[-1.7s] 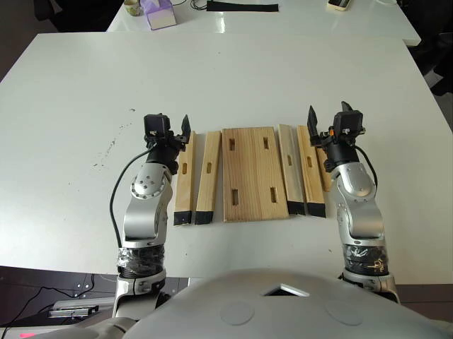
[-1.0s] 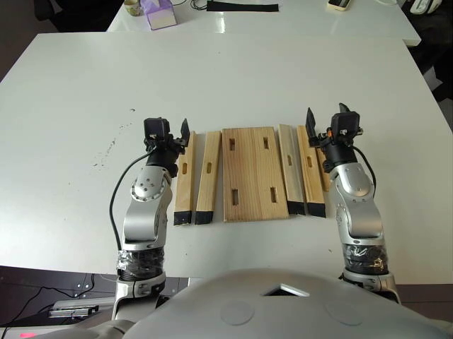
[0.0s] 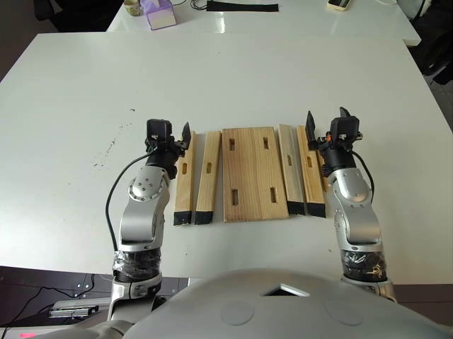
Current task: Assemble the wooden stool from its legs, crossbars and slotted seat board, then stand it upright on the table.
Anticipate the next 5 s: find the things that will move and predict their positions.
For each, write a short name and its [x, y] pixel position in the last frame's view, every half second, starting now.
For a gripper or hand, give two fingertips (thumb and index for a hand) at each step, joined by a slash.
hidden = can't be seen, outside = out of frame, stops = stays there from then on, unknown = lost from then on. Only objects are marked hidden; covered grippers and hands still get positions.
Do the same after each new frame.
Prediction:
short wooden crossbar with two black ends: hidden hidden [160, 173] [157, 170] [154, 167] [265, 86] [308, 88] [306, 116] [304, 129] [318, 133] [325, 151]
left gripper: [161, 121]/[188, 121] [150, 154]/[177, 158] [142, 179]/[168, 185] [143, 175]/[164, 180] [144, 172]/[159, 174] [234, 107]/[247, 124] [273, 106]/[282, 129] [275, 126]/[282, 148] [271, 135]/[276, 160] [253, 116]/[262, 135] [247, 112]/[258, 130]
right gripper: [309, 110]/[340, 107] [321, 120]/[354, 119] [331, 126]/[364, 128] [329, 123]/[363, 123] [328, 119]/[361, 119] [305, 129]/[314, 104] [298, 130]/[289, 92] [296, 129]/[288, 101] [294, 141]/[291, 122] [311, 144]/[311, 126] [320, 159]/[320, 143]

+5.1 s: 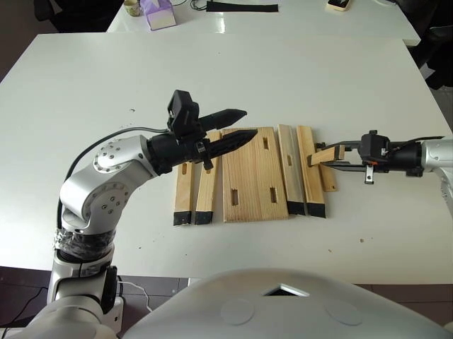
wooden leg with black tip: [311, 171] [314, 177] [315, 181] [314, 180] [313, 178] [313, 178] [313, 178] [312, 178] [313, 173] [316, 169] [316, 169]
left gripper: [247, 112]/[258, 131] [250, 114]/[261, 131] [256, 118]/[266, 136] [257, 120]/[267, 138] [253, 114]/[264, 132] [253, 110]/[264, 127] [252, 110]/[263, 127] [245, 113]/[257, 129] [241, 115]/[254, 130] [238, 116]/[251, 131] [234, 117]/[248, 131]
right gripper: [321, 163]/[321, 148] [323, 166]/[323, 152] [319, 172]/[323, 156] [317, 167]/[321, 150] [317, 124]/[327, 101] [302, 98]/[317, 71] [305, 86]/[320, 59] [304, 167]/[314, 142] [310, 218]/[316, 194] [319, 194]/[331, 175] [318, 186]/[342, 172]

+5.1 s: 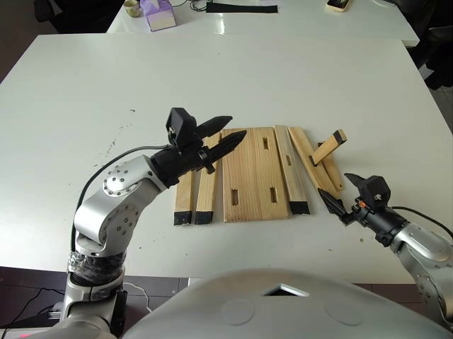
short wooden crossbar with two black ends: [328, 148] [328, 148] [319, 141] [323, 124] [312, 121] [316, 150] [313, 154] [309, 156] [309, 154] [352, 77] [349, 27]
wooden leg with black tip: [209, 177] [209, 177] [210, 177] [210, 177] [210, 177] [202, 181] [198, 184] stops
slotted wooden seat board: [253, 174] [253, 174] [250, 177] [250, 177] [250, 177] [245, 184] [243, 186] stops
pale wooden leg with black tip: [291, 169] [291, 169] [289, 169] [289, 169] [289, 170] [283, 177] stops
wooden leg with black tip: [316, 169] [316, 169] [309, 163] [317, 152] [309, 152] [307, 173] [304, 175] [303, 175] [302, 174] [323, 105] [281, 73]
left gripper: [233, 117]/[247, 131] [229, 117]/[244, 129] [231, 114]/[246, 127] [228, 111]/[243, 122] [212, 91]/[227, 98] [215, 97]/[231, 105] [216, 98]/[231, 106] [218, 100]/[234, 108] [224, 102]/[239, 110] [223, 88]/[240, 98] [261, 93]/[272, 116]
right gripper: [318, 188]/[344, 174] [314, 204]/[336, 193] [316, 195]/[335, 189] [323, 179]/[341, 175] [319, 177]/[336, 172] [322, 204]/[340, 194] [319, 207]/[336, 194] [311, 205]/[328, 190] [307, 194]/[324, 184] [324, 136]/[346, 128] [322, 133]/[337, 110]

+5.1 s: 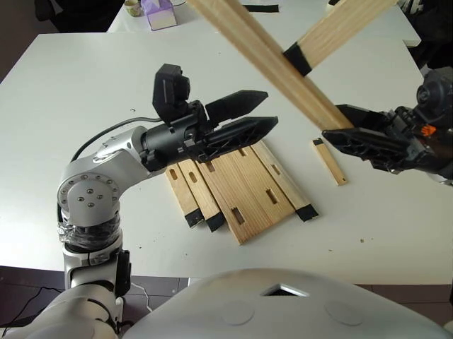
short wooden crossbar with two black ends: [348, 17] [350, 51] [348, 64] hidden hidden hidden hidden [233, 51] [252, 133] [248, 153] [245, 162]
slotted wooden seat board: [243, 188] [243, 188] [243, 188] [243, 188] [243, 188] [243, 188] [252, 165] stops
wooden leg with black tip: [273, 66] [256, 102] [252, 107] [202, 30] hidden hidden [189, 15] [190, 73] [197, 135] [197, 150] [194, 153]
left gripper: [268, 94]/[278, 119] [277, 88]/[282, 118] [277, 95]/[280, 114] [166, 0]/[189, 0] [113, 0]/[138, 0] [131, 0]/[156, 0] [162, 7]/[181, 10] [198, 58]/[207, 73] [216, 126]/[219, 151] [216, 142]/[216, 165] [215, 148]/[212, 170]
right gripper: [322, 133]/[335, 106] [311, 163]/[319, 133] [302, 173]/[311, 141] [314, 164]/[321, 145] [226, 164]/[231, 142] [213, 159]/[214, 138] [258, 124]/[264, 103] [306, 116]/[320, 98] [331, 128]/[349, 111] [325, 133]/[343, 117] [323, 133]/[341, 117]
human hand: outside outside outside outside outside [409, 2]/[408, 8] outside [361, 2]/[359, 7] [347, 4]/[342, 12] [343, 2]/[338, 11] [341, 2]/[336, 11]

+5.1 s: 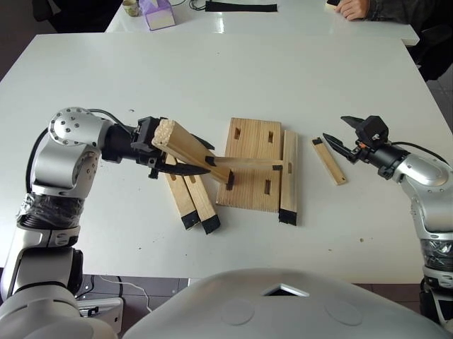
left gripper: [215, 149]/[211, 171] [216, 150]/[212, 173] [214, 148]/[211, 171] [212, 146]/[210, 169] [210, 144]/[209, 167] [215, 146]/[213, 168] [220, 149]/[216, 170] [219, 152]/[218, 174] [216, 155]/[217, 179] [202, 171]/[211, 194] [202, 196]/[202, 223]
right gripper: [323, 133]/[340, 117] [323, 131]/[341, 116] [321, 133]/[339, 117] [319, 134]/[337, 118] [317, 135]/[335, 119] [316, 137]/[334, 120] [315, 139]/[333, 122] [313, 140]/[330, 123] [310, 139]/[326, 124] [323, 150]/[341, 136] [325, 148]/[343, 134]

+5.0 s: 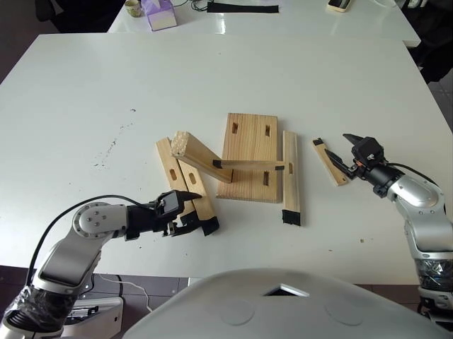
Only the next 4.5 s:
wooden leg with black tip: [178, 183] [172, 184] [172, 184] [168, 180] [162, 174] [160, 170] [161, 165] [144, 73] [208, 14] [276, 38]
wooden leg with black tip: [196, 188] [193, 168] stops
left gripper: [202, 196]/[202, 223] [186, 177]/[190, 203] [176, 169]/[188, 190] [162, 191]/[177, 209] [144, 181]/[161, 197] [144, 170]/[162, 182] [147, 171]/[164, 178] [132, 80]/[156, 81] [186, 19]/[213, 35] [234, 62]/[253, 100]
right gripper: [325, 148]/[343, 134] [323, 150]/[340, 136] [331, 160]/[350, 147] [339, 168]/[360, 157] [340, 171]/[361, 160] [340, 168]/[362, 157] [339, 160]/[360, 147] [351, 91]/[377, 83] [335, 25]/[356, 10] [299, 60]/[294, 15]

